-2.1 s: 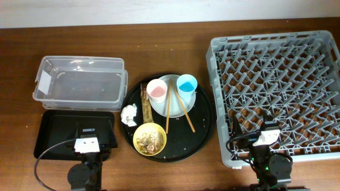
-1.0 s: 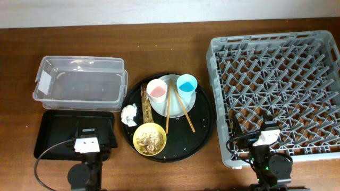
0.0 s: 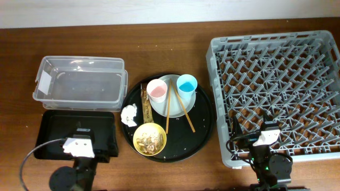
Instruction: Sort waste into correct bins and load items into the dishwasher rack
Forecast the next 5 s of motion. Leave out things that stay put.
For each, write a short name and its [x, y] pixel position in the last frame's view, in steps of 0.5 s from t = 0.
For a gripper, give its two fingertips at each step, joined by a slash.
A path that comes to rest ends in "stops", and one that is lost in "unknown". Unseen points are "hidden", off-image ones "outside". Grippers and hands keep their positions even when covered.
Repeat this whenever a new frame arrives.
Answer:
crumpled white napkin: [129, 115] hidden hidden hidden hidden hidden [120, 93] [99, 76] hidden [91, 91] [91, 91]
robot's left gripper: [81, 123]/[113, 124] [112, 104]/[135, 111] [112, 118]/[139, 117] [116, 122]/[134, 117] [118, 119]/[136, 115] [127, 119]/[133, 117] [115, 101]/[115, 101] [96, 86]/[108, 80] [127, 97]/[132, 96] [133, 106]/[140, 106] [141, 105]/[148, 105]

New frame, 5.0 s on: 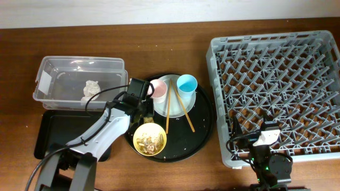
gold and brown wrapper: [146, 104] [146, 104] [138, 103] [117, 99] [96, 96] stops
yellow bowl: [150, 139] [150, 139] [150, 139] [150, 139] [150, 139] [150, 139] [150, 139] [150, 139] [127, 131] [101, 122] [74, 123]
food scraps: [150, 142] [150, 142] [150, 142] [150, 142] [150, 142] hidden hidden hidden hidden [101, 126] [71, 132]
robot's left gripper: [141, 105]/[148, 105] [140, 105]/[150, 105] [143, 104]/[143, 104] [103, 84]/[103, 84] [87, 85]/[98, 79] [160, 144]/[170, 146] [163, 136]/[172, 138] [163, 139]/[168, 140] [163, 141]/[163, 141] [116, 115]/[116, 115] [82, 114]/[82, 114]

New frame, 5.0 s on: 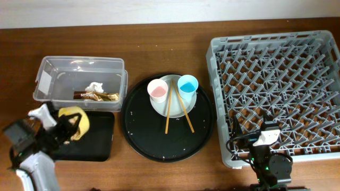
yellow bowl: [74, 123] [64, 124] [64, 124] [72, 118] [79, 113] [87, 107] [132, 118] [138, 125] stops
food scraps: [71, 132] [67, 144] [68, 144] [69, 143] stops
pink cup: [157, 90] [157, 90] [157, 90] [157, 90] [157, 90] [157, 90] [157, 90] [157, 90] [157, 90] [157, 90] [160, 75]
robot's left gripper: [82, 114]/[82, 114] [66, 119]/[66, 119] [64, 119]/[64, 119] [69, 113]/[69, 113] [70, 112]/[70, 112] [84, 104]/[84, 104] [152, 122]/[152, 122] [153, 127]/[153, 127] [150, 99]/[165, 100] [144, 91]/[153, 90] [145, 70]/[145, 70]

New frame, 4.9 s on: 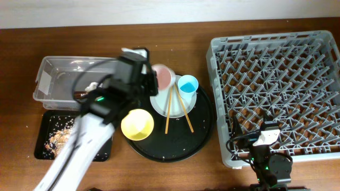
pink cup: [162, 77] [159, 72] [184, 86] [191, 89] [226, 71] [232, 73] [228, 77] stops
blue cup: [187, 86] [187, 86] hidden hidden [187, 86] [187, 86] [187, 86] [187, 86] [186, 89] [162, 58] [197, 80]
robot's left gripper: [152, 79]/[152, 79] [144, 68]/[144, 68] [179, 81]/[179, 81] [186, 93]/[186, 93] [126, 74]/[136, 71] [118, 80]/[137, 74] [118, 80]/[137, 74] [182, 84]/[193, 84] [178, 88]/[181, 88] [158, 58]/[158, 58] [192, 77]/[192, 77]
robot's right gripper: [235, 117]/[262, 114] [226, 122]/[249, 108] [207, 109]/[203, 88] [195, 102]/[194, 87] [223, 76]/[238, 74] [229, 75]/[243, 75] [229, 69]/[257, 66] [229, 68]/[257, 66] [229, 68]/[257, 66] [229, 69]/[257, 67] [211, 88]/[209, 69]

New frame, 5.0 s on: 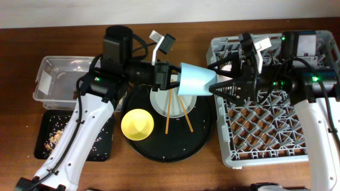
blue cup: [197, 80] [204, 77] [239, 70] hidden [256, 77] [258, 77] [258, 77] [258, 77] hidden hidden hidden
wooden chopstick: [169, 107] [169, 107] [169, 107] [169, 107] [169, 107] [169, 107] [170, 107] [182, 106] [224, 104] [241, 103] [241, 105]
robot's left gripper: [192, 77]/[192, 77] [195, 77]/[195, 77] [161, 53]/[167, 54] [120, 76]/[139, 64] [120, 76]/[138, 64] [75, 75]/[89, 56] stops
robot's right gripper: [211, 88]/[209, 69] [203, 91]/[202, 76] [203, 81]/[207, 71] [260, 70]/[274, 71] [239, 73]/[261, 75] [163, 103]/[176, 98] [165, 105]/[171, 104] [179, 92]/[180, 92] [247, 89]/[248, 89] [240, 88]/[246, 89] [242, 95]/[243, 95]

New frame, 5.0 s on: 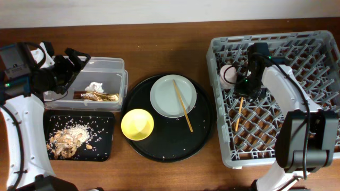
yellow bowl: [138, 125] [138, 125] [138, 125] [138, 125] [138, 125] [138, 125] [138, 125] [138, 125] hidden hidden [224, 93]
wooden chopstick: [241, 105] [246, 100] [243, 101] stops
wooden chopstick: [183, 107] [183, 107] [183, 107] [183, 107] [209, 95] [234, 92] [240, 96] stops
robot's right gripper: [242, 95]/[243, 95] [246, 88]/[246, 88] [199, 92]/[206, 91] [176, 105]/[185, 101] [184, 94]/[184, 94] [245, 80]/[245, 80] [224, 85]/[228, 85] [124, 131]/[133, 123] [126, 139]/[134, 132] [133, 134]/[133, 134] [242, 100]/[242, 100]

